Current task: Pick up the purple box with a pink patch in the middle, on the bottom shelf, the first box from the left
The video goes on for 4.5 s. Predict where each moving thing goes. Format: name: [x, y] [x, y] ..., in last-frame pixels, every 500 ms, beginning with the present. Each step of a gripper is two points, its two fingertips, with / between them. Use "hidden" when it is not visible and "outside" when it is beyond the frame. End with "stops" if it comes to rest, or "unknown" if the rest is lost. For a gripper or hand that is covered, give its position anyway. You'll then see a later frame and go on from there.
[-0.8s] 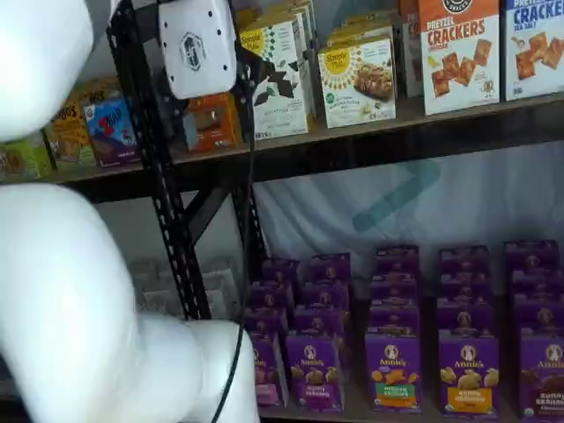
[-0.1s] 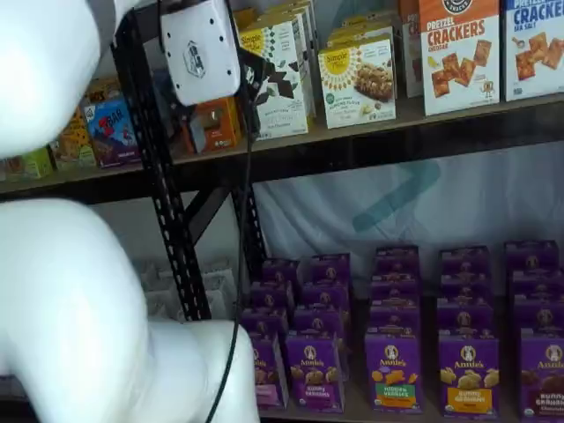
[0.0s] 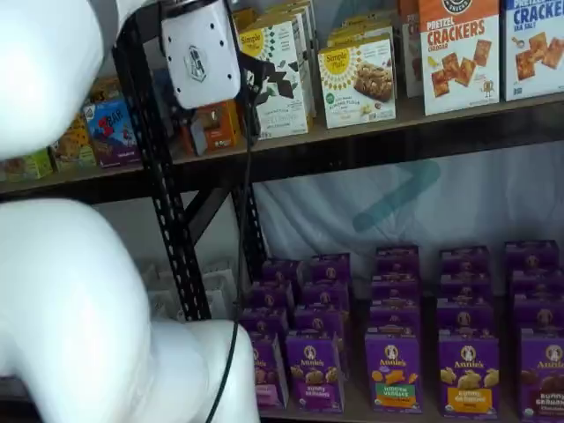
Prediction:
gripper: [202, 146]/[251, 137] [207, 172]/[254, 165] [212, 216]/[257, 210] [221, 261]/[262, 257] [227, 300]/[267, 299] [237, 334]/[275, 334] [243, 352]/[279, 353] [244, 358]/[278, 359] [245, 356]/[277, 357] [248, 347]/[279, 348]

